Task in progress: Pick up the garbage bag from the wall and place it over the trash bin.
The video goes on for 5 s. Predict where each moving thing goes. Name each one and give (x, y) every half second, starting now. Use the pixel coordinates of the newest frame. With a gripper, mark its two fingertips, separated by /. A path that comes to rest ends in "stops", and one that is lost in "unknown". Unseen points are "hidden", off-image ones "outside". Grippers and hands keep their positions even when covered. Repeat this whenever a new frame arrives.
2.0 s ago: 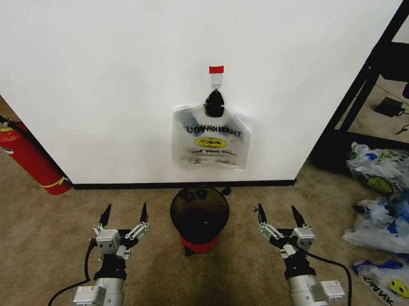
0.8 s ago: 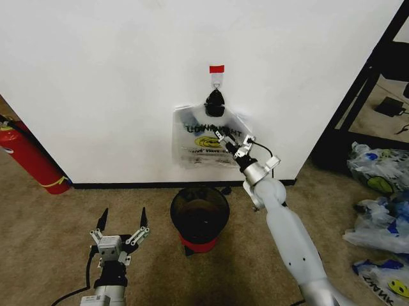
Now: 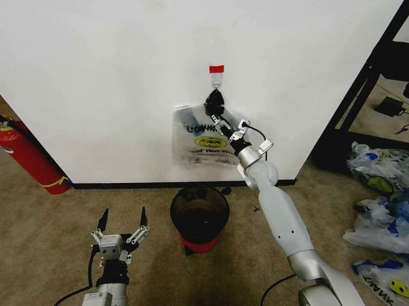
clear plastic bag with blue handles: (212, 137) (212, 137) (212, 137) (212, 137) (212, 137) (212, 136) (215, 138) (223, 146) (234, 166) (228, 166) (222, 165)
robot's left gripper: (108, 211)/(142, 208) (109, 211)/(142, 208) (109, 211)/(142, 208) (110, 211)/(143, 209) (111, 211)/(144, 209) (112, 210)/(144, 207) (112, 209)/(145, 207) (114, 208)/(146, 206) (117, 208)/(150, 207) (120, 206)/(152, 205) (120, 207)/(151, 205)
robot's right gripper: (220, 115)/(210, 109) (220, 113)/(211, 107) (215, 112)/(206, 106) (217, 108)/(214, 105) (218, 108)/(218, 108) (219, 124)/(219, 124) (221, 147)/(221, 147) (225, 165)/(224, 165) (230, 188)/(230, 188) (230, 210)/(229, 210) (227, 229)/(227, 229)

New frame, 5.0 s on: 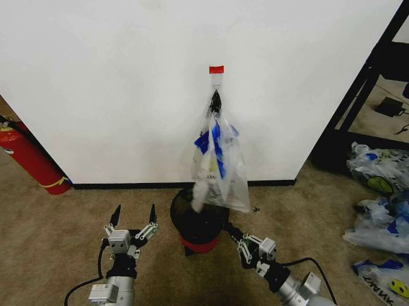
clear plastic bag with blue handles: (222, 165) (215, 148) (217, 144) (218, 143) (218, 143) (218, 143) (216, 143) (217, 144) (217, 144) (218, 146) (222, 148)
robot's left gripper: (120, 207)/(151, 205) (122, 207)/(152, 206) (121, 208)/(152, 207) (120, 209)/(151, 207) (119, 210)/(149, 208) (118, 210)/(148, 208) (120, 211)/(149, 209) (119, 209)/(149, 207) (119, 209)/(149, 207) (118, 207)/(149, 206) (133, 186)/(164, 186)
robot's right gripper: (227, 229)/(227, 229) (230, 222)/(230, 222) (246, 186)/(238, 188) (246, 158)/(227, 171) (239, 146)/(220, 158) (234, 146)/(218, 155) (230, 149)/(221, 154) (234, 147)/(218, 153) (230, 146)/(225, 148) (231, 147)/(230, 147) (242, 153)/(242, 153)

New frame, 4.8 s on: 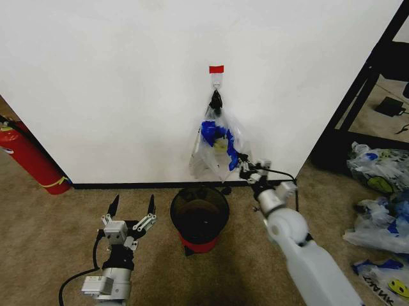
clear plastic bag with blue handles: (221, 147) (223, 151) (225, 153) (227, 150) (230, 149) (231, 149) (231, 149) (227, 150) (222, 152) (217, 158) (214, 161)
robot's left gripper: (120, 196)/(151, 195) (148, 173)/(176, 173) (185, 156)/(209, 158) (204, 144)/(227, 144) (212, 150)/(229, 150) (214, 142)/(231, 142) (209, 139)/(218, 138) (214, 137)/(214, 137) (189, 148)/(189, 148) (182, 162)/(182, 162) (178, 172)/(178, 172)
robot's right gripper: (239, 153)/(239, 153) (233, 157)/(233, 157) (246, 156)/(246, 156) (251, 155)/(251, 155) (253, 151)/(253, 151) (254, 153)/(254, 153) (254, 152)/(254, 152) (254, 153)/(254, 153) (255, 157)/(255, 157) (252, 166)/(252, 166) (251, 177)/(251, 177)

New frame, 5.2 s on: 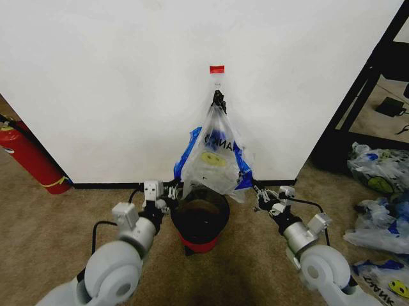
clear plastic bag with blue handles: (214, 163) (217, 180) (221, 185) (217, 184) (203, 178) (195, 184) (197, 193) (200, 204) (200, 207) (199, 212) (199, 222)
robot's left gripper: (178, 182)/(178, 182) (179, 190)/(179, 190) (182, 170)/(182, 170) (177, 164)/(177, 164) (172, 169)/(172, 169) (168, 182)/(169, 182) (173, 206)/(173, 206) (166, 219)/(167, 219) (167, 215)/(167, 215) (165, 243)/(165, 243) (163, 244)/(163, 244)
robot's right gripper: (253, 181)/(253, 181) (259, 189)/(259, 189) (256, 167)/(256, 167) (244, 158)/(244, 158) (224, 166)/(224, 166) (214, 181)/(214, 181) (233, 199)/(233, 199) (241, 214)/(241, 214) (247, 219)/(247, 219) (243, 224)/(243, 224) (243, 224)/(243, 224)

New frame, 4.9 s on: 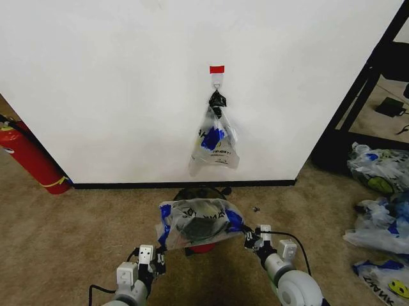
clear plastic bag with blue handles: (199, 222) (200, 220) (200, 220) (201, 221) (201, 221) (202, 221) (203, 221) (203, 221) (204, 221) (206, 222) (205, 218)
robot's left gripper: (164, 247)/(164, 247) (167, 234)/(167, 234) (173, 233)/(173, 233) (162, 238)/(170, 239) (155, 239)/(178, 244) (151, 223)/(180, 231) (151, 194)/(177, 202) (180, 185)/(199, 193) (184, 181)/(200, 190) (194, 194)/(201, 199) (190, 191)/(190, 191)
robot's right gripper: (243, 225)/(243, 225) (242, 221)/(242, 221) (239, 216)/(239, 216) (246, 217)/(240, 218) (257, 215)/(241, 219) (267, 212)/(248, 224) (272, 215)/(257, 234) (281, 220)/(263, 238) (285, 217)/(266, 233) (285, 215)/(266, 230) (281, 215)/(262, 230)

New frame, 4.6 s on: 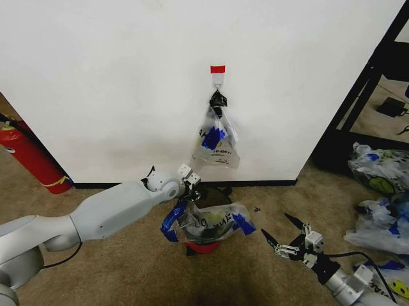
clear plastic bag with blue handles: (206, 222) (205, 217) (204, 212) (203, 212) (203, 217) (202, 213) stops
black and red trash bin: (203, 219) (199, 215) (194, 211) (192, 211) (193, 217) stops
robot's left gripper: (195, 194)/(201, 199) (186, 190)/(186, 190) (163, 205)/(163, 205) (170, 206)/(170, 206) (171, 217)/(171, 217) (162, 214)/(172, 212) (148, 179)/(172, 179) (190, 188)/(215, 190) (200, 198)/(218, 199) (203, 200)/(208, 200) (205, 201)/(205, 201)
robot's right gripper: (285, 215)/(265, 230) (279, 215)/(260, 229) (278, 208)/(259, 220) (282, 207)/(261, 216) (281, 209)/(260, 217) (281, 207)/(260, 216) (280, 208)/(259, 217) (282, 211)/(260, 219) (279, 211)/(258, 218) (273, 209)/(252, 214) (246, 202)/(226, 205)

